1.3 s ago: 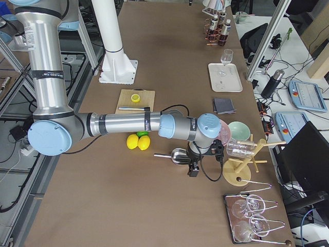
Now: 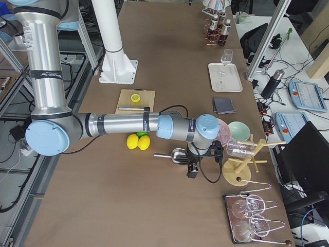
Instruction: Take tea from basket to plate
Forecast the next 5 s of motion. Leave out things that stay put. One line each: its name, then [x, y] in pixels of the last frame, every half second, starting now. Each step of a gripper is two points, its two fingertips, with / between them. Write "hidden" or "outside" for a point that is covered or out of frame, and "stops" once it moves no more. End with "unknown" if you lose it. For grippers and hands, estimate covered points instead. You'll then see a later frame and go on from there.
robot's left gripper: [188, 1]/[188, 6] [188, 1]/[188, 6] [188, 1]/[188, 5] [188, 1]/[188, 5] outside/[190, 2] outside outside outside outside [227, 1]/[217, 3] [224, 4]/[219, 5]

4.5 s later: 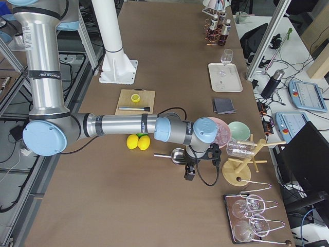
tea bottle with white cap: [225, 33] [224, 33] [223, 30] [218, 29] [208, 35] [197, 40] [188, 48] [178, 62] [176, 67] [175, 70] [174, 71]
copper wire basket: [216, 29] [216, 28] [215, 26] [210, 25] [200, 29] [189, 34] [180, 42] [171, 54] [169, 59] [168, 62] [168, 64]
tea bottle with white cap: [212, 28] [212, 28] [211, 25] [205, 24] [195, 28] [185, 33] [175, 41] [166, 53] [164, 58] [162, 62] hidden
tea bottle with white cap: [221, 23] [220, 23] [219, 21] [214, 20] [204, 24] [195, 28] [186, 35] [178, 47] [176, 52] [175, 55] [175, 56]
robot's left gripper: [227, 1]/[217, 3] [223, 4]/[219, 5] [222, 1]/[220, 2] outside outside outside [187, 14]/[184, 14] [177, 28]/[174, 28] [174, 36]/[170, 35] [171, 43]/[168, 43] [171, 42]/[167, 42]
robot's right gripper: [186, 158]/[187, 176] [185, 158]/[186, 176] [185, 158]/[186, 176] [185, 158]/[185, 176] [185, 156]/[185, 174] [188, 148]/[186, 166] [190, 135]/[186, 151] [190, 124]/[184, 138] [192, 115]/[185, 126] [192, 106]/[185, 116] [193, 94]/[185, 103]

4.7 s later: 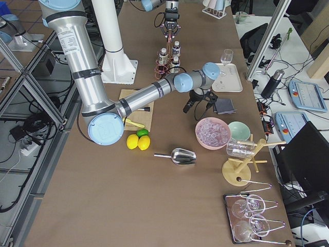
tea bottle with white cap: [174, 70] [174, 71] [174, 71] [173, 71] [173, 71] [173, 71] [178, 62] [191, 58] [205, 56] [221, 68] [229, 76]
robot's right gripper: [192, 103]/[185, 112] [193, 86]/[185, 95] [188, 65]/[180, 73] [183, 55]/[176, 62] [179, 56]/[173, 62] [177, 58]/[174, 61] [179, 55]/[176, 58] [187, 42]/[183, 45] [203, 39]/[199, 42] [226, 55]/[223, 58] [233, 65]/[230, 68]

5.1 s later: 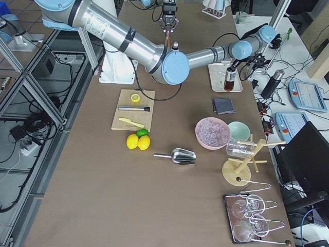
copper wire basket: [167, 63] [171, 55] [178, 45] [186, 35] [193, 29] [201, 23] [207, 20] [211, 21] [214, 21] [216, 23] [216, 24]
tea bottle with white cap: hidden hidden hidden [182, 36] [189, 29] [196, 23] [202, 20] [206, 21] [210, 21] [212, 23] [212, 24]
tea bottle with white cap: [174, 56] [178, 49] [184, 39] [191, 29] [198, 24] [205, 19] [211, 17] [215, 17] [219, 17] [221, 18] [222, 20]
robot's left gripper: [170, 39]/[166, 39] [172, 32]/[169, 32] [178, 25]/[174, 25] [188, 11]/[185, 11] [196, 2]/[193, 3] outside outside outside outside outside outside
robot's right gripper: [233, 65]/[230, 69] [232, 64]/[229, 67] [229, 62]/[228, 65] [227, 61]/[226, 65] [227, 58]/[224, 64] [225, 48]/[222, 58] [218, 53]/[217, 63] [200, 84]/[201, 95] [190, 116]/[193, 130] [178, 141]/[180, 157] [174, 153]/[175, 170]

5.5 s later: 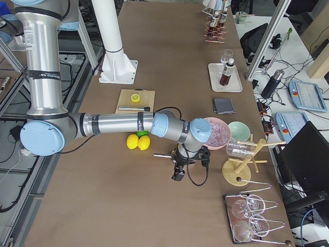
robot's left gripper: outside/[222, 1] [224, 2]/[221, 3] [224, 2]/[221, 3] [226, 1]/[219, 3] outside/[217, 1] outside outside outside outside outside outside
robot's right gripper: [173, 160]/[174, 177] [176, 164]/[177, 182] [178, 167]/[178, 185] [179, 166]/[179, 184] [180, 166]/[180, 184] stops

